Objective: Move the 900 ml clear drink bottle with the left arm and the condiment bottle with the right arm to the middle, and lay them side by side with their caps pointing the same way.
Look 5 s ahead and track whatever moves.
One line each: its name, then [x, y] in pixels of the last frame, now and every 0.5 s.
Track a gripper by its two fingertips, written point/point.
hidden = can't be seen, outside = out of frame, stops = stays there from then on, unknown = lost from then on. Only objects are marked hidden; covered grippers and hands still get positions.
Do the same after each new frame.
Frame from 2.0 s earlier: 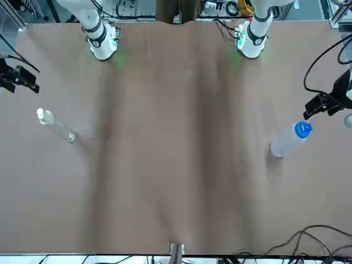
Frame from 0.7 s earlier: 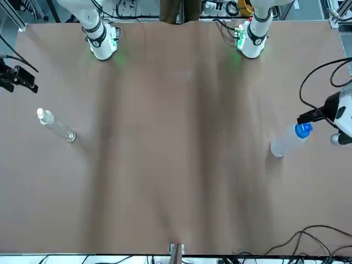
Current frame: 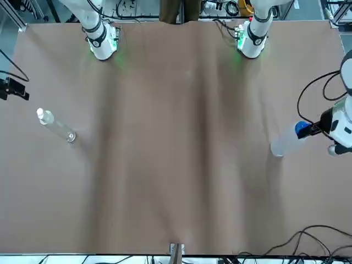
clear bottle with white cap: [57, 126] [57, 126] [57, 126] [57, 126] [57, 126] [57, 126] [57, 126] [57, 127] [60, 127] [68, 127] [85, 130]
translucent bottle with blue cap: [289, 140] [289, 140] [289, 140] [289, 140] [289, 140] [289, 140] [289, 140] [279, 141] [254, 141] [231, 141] [217, 143]
left gripper: [28, 100]/[29, 95] [41, 111]/[43, 106] [48, 111]/[49, 106] [46, 111]/[48, 106] [46, 112]/[49, 107] [45, 116]/[51, 110] [43, 119]/[51, 113] [42, 120]/[50, 115] [45, 120]/[51, 114] [54, 119]/[59, 114] [72, 121]/[78, 117]
right gripper: [297, 133]/[299, 139] [295, 131]/[297, 137] [295, 130]/[297, 136] [293, 129]/[295, 135] [292, 128]/[295, 134] [293, 128]/[295, 134] [291, 129]/[294, 135] [281, 131]/[285, 137] [257, 134]/[262, 140] [235, 138]/[241, 145] [221, 144]/[229, 152]

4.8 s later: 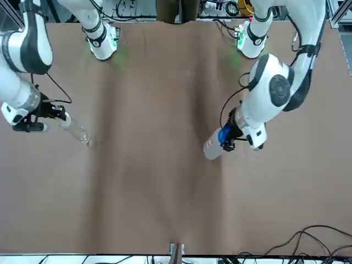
clear bottle with white cap: [75, 129] [100, 132] [126, 138] [148, 145] [165, 144] [172, 138] [171, 137] stops
left gripper: [61, 121]/[67, 116] [90, 122]/[95, 117] [118, 128]/[124, 124] [143, 139]/[149, 135] [161, 140]/[167, 137] [169, 138]/[175, 135] [169, 137]/[176, 134] [169, 137]/[176, 134] [170, 138]/[176, 134] [171, 141]/[177, 137] [171, 140]/[178, 135]
right gripper: [222, 144]/[229, 151] [221, 145]/[228, 152] [221, 146]/[228, 153] [222, 148]/[229, 155] [223, 151]/[229, 157] [224, 148]/[229, 154] [223, 137]/[226, 143] [222, 131]/[225, 137] [221, 127]/[225, 134] [221, 128]/[227, 136] [217, 131]/[226, 137]

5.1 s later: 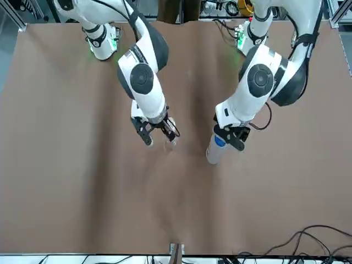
left gripper: [171, 140]/[178, 135] [163, 128]/[172, 124] [156, 117]/[166, 112] [150, 120]/[157, 119] [153, 126]/[159, 127] [158, 133]/[163, 134] [162, 134]/[167, 135] [165, 135]/[171, 136] [167, 133]/[172, 133] [167, 130]/[173, 130] [165, 131]/[171, 132]
right gripper: [217, 131]/[226, 137] [216, 133]/[227, 138] [216, 134]/[227, 139] [216, 135]/[227, 140] [217, 135]/[227, 140] [217, 135]/[228, 140] [216, 137]/[226, 142] [215, 138]/[224, 144] [216, 143]/[222, 148] [219, 150]/[224, 154] [220, 153]/[227, 156]

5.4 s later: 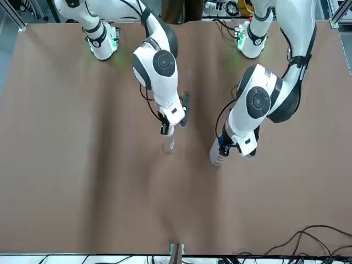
clear bottle with white cap: [168, 139] [166, 145] [165, 151] [166, 152] [172, 148] [176, 148] stops
left gripper: [162, 134]/[168, 135] [157, 136]/[167, 137] [158, 142]/[167, 141] [161, 142]/[170, 140] [167, 139]/[176, 137] [171, 140]/[180, 138] [170, 142]/[180, 140] [169, 142]/[182, 140] [167, 142]/[183, 139] [161, 139]/[177, 136] [136, 134]/[147, 128]
right gripper: [220, 153]/[228, 156] [220, 154]/[228, 157] [220, 156]/[228, 160] [222, 156]/[229, 160] [232, 147]/[237, 152] [249, 137]/[254, 143] [269, 128]/[272, 136] [290, 120]/[293, 128] [298, 112]/[300, 119] [295, 111]/[297, 117] [292, 113]/[294, 120]

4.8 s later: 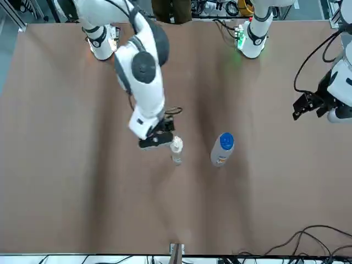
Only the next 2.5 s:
left gripper: [156, 136]/[171, 133] [105, 130]/[112, 121] [64, 116]/[66, 106] [36, 91]/[39, 85] [42, 90]/[44, 84] [46, 91]/[48, 85]

